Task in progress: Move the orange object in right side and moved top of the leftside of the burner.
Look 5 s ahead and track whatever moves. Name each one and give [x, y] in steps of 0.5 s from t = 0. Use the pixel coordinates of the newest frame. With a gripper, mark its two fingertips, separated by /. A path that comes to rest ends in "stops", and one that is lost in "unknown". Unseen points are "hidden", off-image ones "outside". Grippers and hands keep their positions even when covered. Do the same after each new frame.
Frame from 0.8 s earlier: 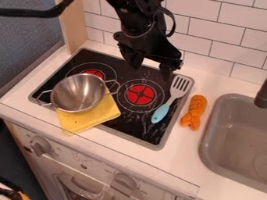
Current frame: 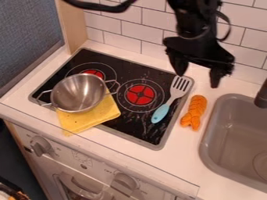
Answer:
orange toy lobster tail: [195, 112] [195, 112] [195, 112] [199, 114] [203, 116] [202, 111] [199, 95] [178, 64] [141, 46] [101, 42] [88, 56]
black robot gripper: [181, 76]/[214, 87] [183, 92]/[217, 103] [188, 102]/[222, 111] [192, 107]/[220, 115] [196, 111]/[218, 118] [195, 108]/[215, 115] [193, 92]/[212, 99] [172, 62]/[192, 66] [135, 45]/[153, 48] [96, 40]/[113, 44] [82, 53]/[100, 57]

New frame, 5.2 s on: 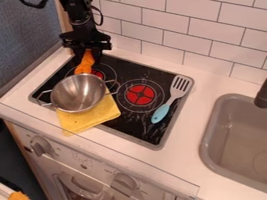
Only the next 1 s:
orange toy lobster tail: [86, 63] [89, 65] [92, 66]
black robot gripper: [79, 60]/[97, 63] [78, 62]/[100, 66] [77, 60]/[104, 64]

